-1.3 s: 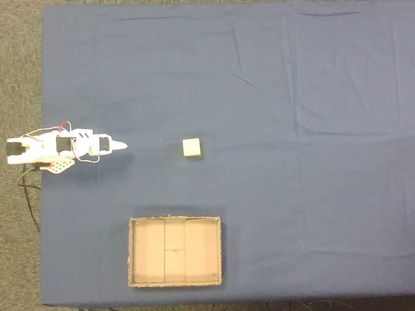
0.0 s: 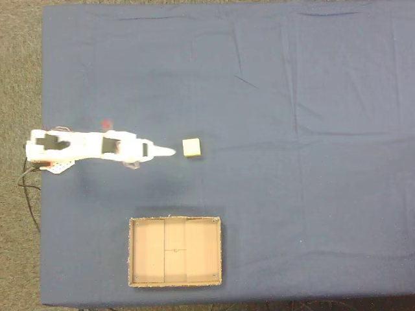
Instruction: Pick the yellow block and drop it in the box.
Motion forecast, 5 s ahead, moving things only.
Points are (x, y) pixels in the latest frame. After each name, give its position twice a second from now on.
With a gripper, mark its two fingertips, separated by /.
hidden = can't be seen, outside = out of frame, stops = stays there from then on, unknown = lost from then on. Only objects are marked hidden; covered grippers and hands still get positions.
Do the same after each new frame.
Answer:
yellow block: (191, 148) (190, 147) (188, 146) (182, 159) (160, 226) (166, 256) (172, 245) (174, 238) stops
gripper: (157, 155)/(139, 158) (178, 154)/(156, 161) (182, 153)/(168, 158) (181, 153)/(169, 157) (155, 223)/(147, 222) (160, 273)/(151, 271) (165, 257)/(152, 256) (142, 239)/(130, 236) (132, 144)/(132, 144) (128, 147)/(128, 147) (128, 148)/(128, 148)

